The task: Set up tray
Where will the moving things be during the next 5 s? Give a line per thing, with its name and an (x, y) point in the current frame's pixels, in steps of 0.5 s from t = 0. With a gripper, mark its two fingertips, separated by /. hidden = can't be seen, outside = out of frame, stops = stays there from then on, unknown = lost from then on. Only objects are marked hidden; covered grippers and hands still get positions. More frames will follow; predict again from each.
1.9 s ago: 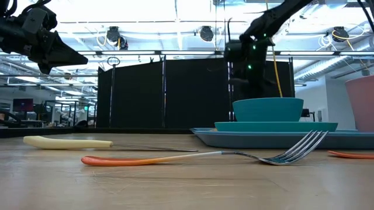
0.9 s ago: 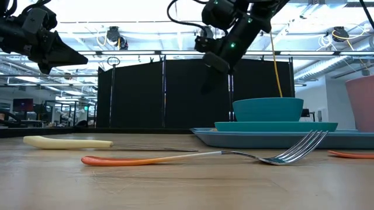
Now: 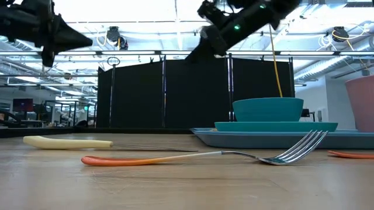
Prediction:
robot's left gripper: (94, 43)/(94, 41) (110, 38)/(110, 36) (140, 43)/(140, 43) (155, 68)/(155, 67) (168, 79)/(168, 79) (189, 72)/(190, 69) (188, 91)/(194, 75) (207, 106)/(215, 88) (194, 115)/(200, 102) (203, 127)/(211, 119) (227, 139)/(236, 132)
robot's right gripper: (183, 63)/(183, 63) (198, 32)/(198, 32) (199, 24)/(199, 24) (212, 42)/(212, 42) (212, 42)/(212, 42) (220, 42)/(220, 42) (221, 41)/(221, 41) (221, 41)/(221, 41) (221, 43)/(221, 43) (220, 46)/(220, 46) (220, 49)/(220, 49)

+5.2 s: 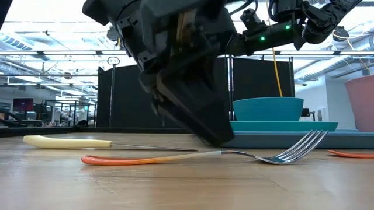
orange-handled metal fork: (205, 155) (205, 155) (205, 155) (206, 153) (196, 151) (169, 146) (147, 129) (138, 105) (136, 85) (137, 70) (146, 74)
robot's left gripper: (220, 143)/(229, 139) (219, 163)/(230, 163) (221, 170)/(230, 175) (221, 185)/(226, 189) (222, 185)/(223, 185) (195, 150)/(195, 150) (172, 144)/(172, 145) (166, 102)/(166, 103) (156, 97)/(156, 98) (152, 67)/(152, 67) (148, 74)/(148, 74)
robot's right gripper: (220, 51)/(220, 51) (220, 52)/(220, 52) (220, 54)/(220, 54) (220, 54)/(220, 54) (220, 54)/(220, 54) (221, 55)/(221, 55) (221, 55)/(221, 55) (221, 56)/(221, 56) (221, 57)/(221, 57) (221, 60)/(221, 60) (222, 64)/(222, 64)

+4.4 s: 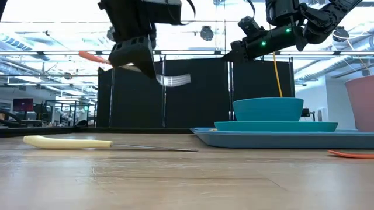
orange-handled metal fork: (136, 69) (144, 74) (153, 78) (162, 82) (166, 82) (174, 81) (186, 85) (201, 91) (209, 92) (215, 92) (211, 97)
robot's left gripper: (153, 74)/(153, 75) (146, 70)/(146, 70) (161, 83)/(161, 83) (175, 83)/(175, 83) (179, 82)/(179, 82) (183, 78)/(183, 78) (198, 81)/(198, 81) (213, 90)/(213, 90) (221, 92)/(221, 92) (225, 90)/(225, 90) (221, 96)/(221, 96)
robot's right gripper: (221, 59)/(221, 59) (222, 63)/(222, 63) (222, 63)/(222, 63) (222, 62)/(222, 62) (221, 59)/(221, 59) (221, 55)/(221, 55) (221, 54)/(221, 54) (221, 56)/(221, 56) (221, 55)/(221, 55) (221, 53)/(221, 53) (229, 42)/(229, 42)

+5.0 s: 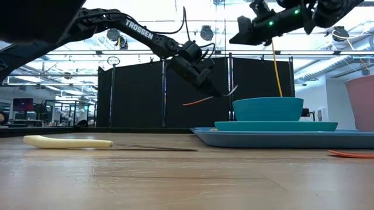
orange-handled metal fork: (211, 97) (212, 97) (212, 96) (214, 96) (215, 96) (215, 96) (215, 95) (215, 95) (218, 96) (223, 99) (227, 105)
robot's left gripper: (221, 96)/(221, 96) (220, 97)/(220, 97) (223, 95)/(223, 95) (225, 94)/(225, 94) (226, 94)/(226, 94) (226, 94)/(226, 94) (226, 94)/(226, 94) (226, 94)/(226, 94) (225, 94)/(226, 94) (222, 98)/(223, 98) (218, 103)/(219, 102)
robot's right gripper: (229, 42)/(229, 42) (237, 56)/(240, 59) (243, 59)/(248, 67) (244, 73)/(249, 82) (241, 80)/(246, 88) (239, 84)/(242, 90) (240, 86)/(240, 87) (240, 87)/(240, 87) (244, 90)/(244, 90) (249, 94)/(249, 94) (253, 99)/(253, 99)

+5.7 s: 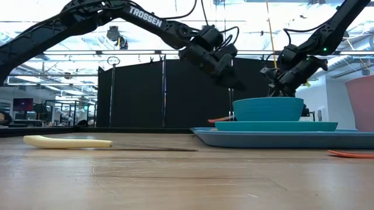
orange-handled metal fork: (237, 117) (239, 123) (241, 127) hidden hidden hidden hidden hidden hidden hidden hidden
robot's left gripper: (245, 89)/(246, 89) (254, 85)/(254, 84) (254, 85)/(255, 84) (254, 85)/(255, 84) (254, 85)/(255, 84) (255, 85)/(255, 84) (255, 85)/(255, 84) (255, 85)/(255, 84) (254, 85)/(255, 84) (254, 85)/(255, 84) (246, 85)/(247, 84)
robot's right gripper: (262, 107)/(262, 107) (268, 118)/(268, 118) (265, 119)/(265, 119) (263, 117)/(263, 117) (269, 117)/(269, 117) (273, 120)/(273, 120) (273, 120)/(274, 121) (270, 118)/(274, 121) (267, 117)/(275, 122) (261, 104)/(267, 109) (253, 66)/(257, 71)

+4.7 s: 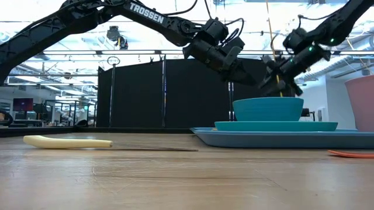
robot's left gripper: (255, 83)/(256, 82) (241, 74)/(242, 73) (232, 56)/(233, 54) (249, 68)/(250, 66) (283, 58)/(285, 54) (302, 33)/(305, 28) (310, 23)/(313, 18) (353, 57)/(359, 52) outside outside outside
robot's right gripper: (258, 89)/(264, 95) (248, 56)/(251, 62) (242, 47)/(243, 55) (259, 16)/(257, 26) (265, 13)/(260, 24) outside outside outside outside outside outside

